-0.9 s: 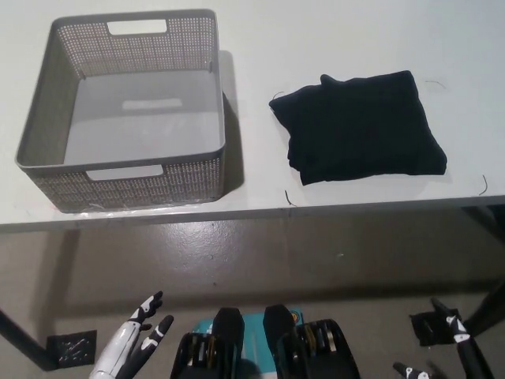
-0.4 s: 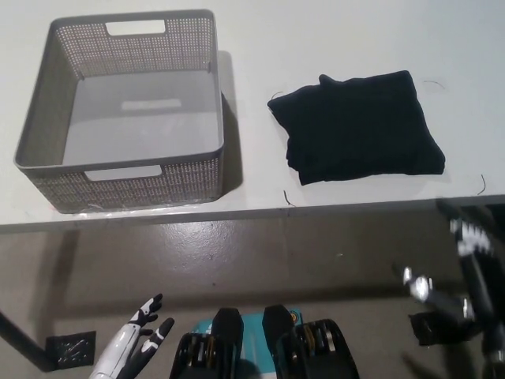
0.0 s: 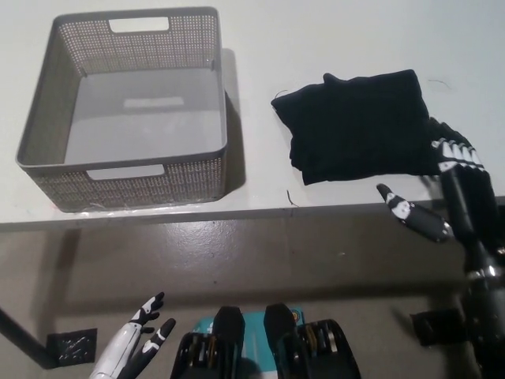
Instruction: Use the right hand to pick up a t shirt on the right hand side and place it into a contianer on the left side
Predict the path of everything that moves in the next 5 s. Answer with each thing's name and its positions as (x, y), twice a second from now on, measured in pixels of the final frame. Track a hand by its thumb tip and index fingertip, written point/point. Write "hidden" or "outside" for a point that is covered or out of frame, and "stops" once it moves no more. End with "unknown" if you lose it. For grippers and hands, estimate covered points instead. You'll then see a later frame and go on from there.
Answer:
black t-shirt: (360, 127) (360, 127) (360, 127) (360, 127) (362, 118) (369, 118) (357, 53) (288, 10) (160, 37) (139, 99) (144, 110)
left robot hand: (174, 320)/(163, 293) (175, 316)/(165, 288) (177, 310)/(166, 282) (178, 310)/(167, 280) (181, 307)/(170, 277) (182, 301)/(172, 271) (183, 301)/(173, 271) (187, 304)/(177, 274) (207, 310)/(199, 279) (220, 305)/(213, 271) (216, 301)/(209, 269)
right robot hand: (379, 186)/(431, 118) (354, 180)/(391, 112) (347, 193)/(377, 131) (344, 187)/(378, 125) (344, 152)/(362, 95) (368, 133)/(394, 88) (360, 40)/(402, 17) (291, 3)/(332, 0) (177, 25)/(213, 0) (134, 54)/(155, 16) (103, 55)/(135, 4)

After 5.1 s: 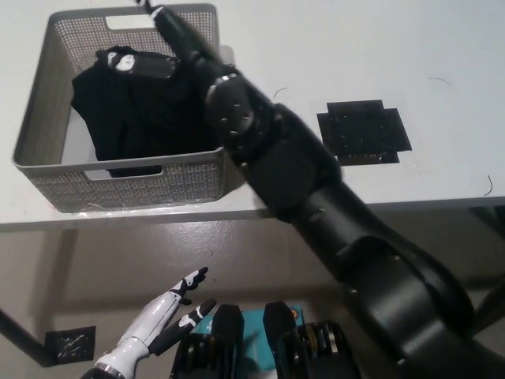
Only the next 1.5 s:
left robot hand: (215, 301)/(208, 268) (206, 304)/(196, 273) (191, 306)/(180, 277) (184, 306)/(173, 279)
right robot hand: (97, 54)/(133, 0) (238, 68)/(283, 7) (338, 166)/(382, 72) (372, 300)/(409, 227)

